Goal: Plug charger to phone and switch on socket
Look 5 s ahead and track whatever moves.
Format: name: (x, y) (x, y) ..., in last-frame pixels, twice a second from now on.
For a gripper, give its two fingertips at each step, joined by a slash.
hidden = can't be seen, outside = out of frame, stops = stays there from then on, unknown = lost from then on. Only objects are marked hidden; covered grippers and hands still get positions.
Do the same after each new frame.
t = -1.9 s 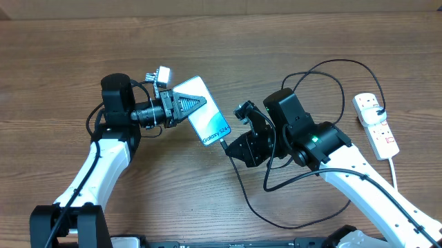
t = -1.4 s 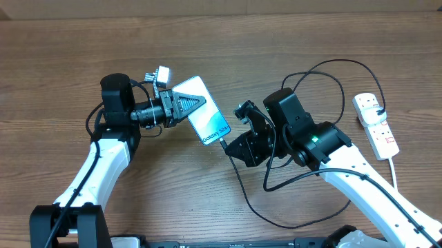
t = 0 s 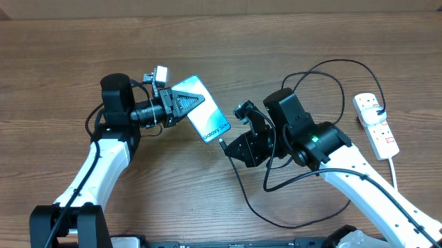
robot's left gripper: (202, 100)/(202, 100) (203, 101)/(203, 101) (203, 102)/(203, 102) (203, 102)/(203, 102) (203, 102)/(203, 102) (206, 102)/(206, 102) (209, 104)/(209, 104) (205, 98)/(205, 98) (205, 98)/(205, 98) (209, 96)/(209, 96) (211, 94)/(211, 94)
robot's right gripper: (228, 152)/(228, 152) (227, 151)/(227, 151) (227, 151)/(227, 151) (227, 152)/(227, 152) (227, 152)/(227, 151) (227, 151)/(227, 151) (223, 151)/(230, 147) (226, 155)/(236, 148) (225, 149)/(226, 148) (224, 146)/(224, 146) (221, 144)/(221, 144)

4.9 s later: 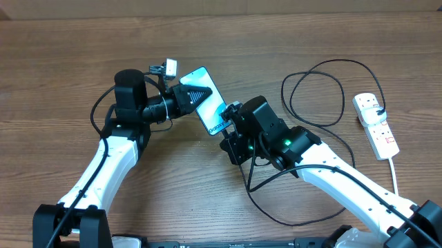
Galaxy smartphone with blue screen: (205, 101) (212, 113) (212, 128) (202, 134) (195, 137) (196, 140) (197, 140) (200, 137) (204, 135) stops
black charger cable: (313, 132) (313, 136) (310, 138) (306, 139) stops
robot's left gripper: (211, 94)/(211, 94) (218, 103)/(218, 103) (214, 125)/(214, 125) (206, 127)/(206, 127) (197, 137)/(198, 137) (199, 130)/(200, 130) (197, 135)/(204, 133) (192, 131)/(202, 130) (189, 126)/(203, 124) (152, 115)/(171, 111) (106, 97)/(134, 92)
robot's right gripper: (222, 144)/(222, 144) (215, 153)/(230, 144) (250, 153)/(285, 142) (259, 146)/(298, 145) (258, 144)/(297, 143) (259, 144)/(297, 144) (259, 144)/(297, 143) (253, 138)/(291, 144) (257, 128)/(290, 145) (291, 134)/(300, 140) (375, 125)/(375, 126)

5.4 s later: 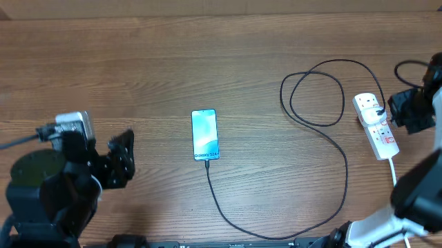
robot's left gripper: (98, 139)/(128, 134) (104, 149)/(134, 144) (104, 152)/(134, 147) (104, 152)/(134, 147) (104, 152)/(135, 147) (98, 154)/(141, 146) (98, 156)/(142, 148) stops
robot's right gripper: (393, 122)/(393, 122) (391, 118)/(391, 118) (386, 124)/(386, 124) (387, 123)/(387, 123) (387, 125)/(387, 125) (395, 118)/(395, 118) (389, 120)/(389, 120) (386, 122)/(386, 122) (382, 126)/(382, 126) (415, 93)/(415, 93) (395, 147)/(430, 172)

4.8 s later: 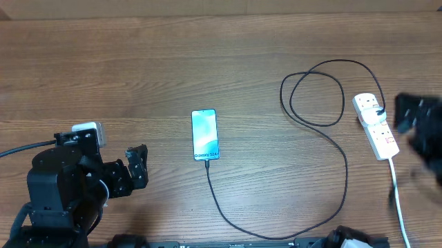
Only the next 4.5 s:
robot's left gripper: (98, 158)/(142, 150) (98, 158)/(142, 150) (98, 158)/(142, 150) (98, 158)/(142, 150) (98, 158)/(142, 150) (98, 158)/(142, 150) (98, 158)/(142, 150) (98, 158)/(142, 150) (99, 158)/(142, 151) (100, 149)/(140, 145)
robot's right gripper: (398, 101)/(425, 127) (384, 194)/(424, 215) (367, 211)/(417, 222) (332, 152)/(374, 140) (318, 139)/(354, 129) (320, 136)/(352, 136) (324, 136)/(356, 140) stops

